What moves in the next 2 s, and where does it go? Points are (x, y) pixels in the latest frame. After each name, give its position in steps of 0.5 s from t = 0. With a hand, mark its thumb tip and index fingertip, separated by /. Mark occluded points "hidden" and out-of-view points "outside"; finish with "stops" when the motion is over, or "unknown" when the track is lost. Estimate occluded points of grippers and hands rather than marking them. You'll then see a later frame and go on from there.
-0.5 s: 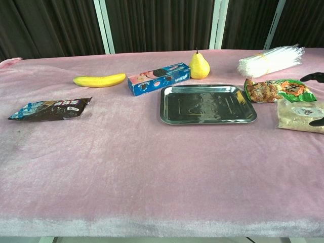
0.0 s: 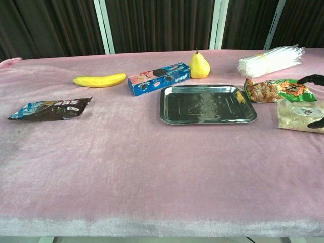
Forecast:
clear bag of pale grains: (305, 116) (304, 118) (308, 105) (263, 75) (207, 101)
robot hand: (307, 126)/(297, 82) (287, 129)/(280, 98) (293, 100)/(289, 85) (255, 61)/(252, 49) (270, 55)/(291, 14)

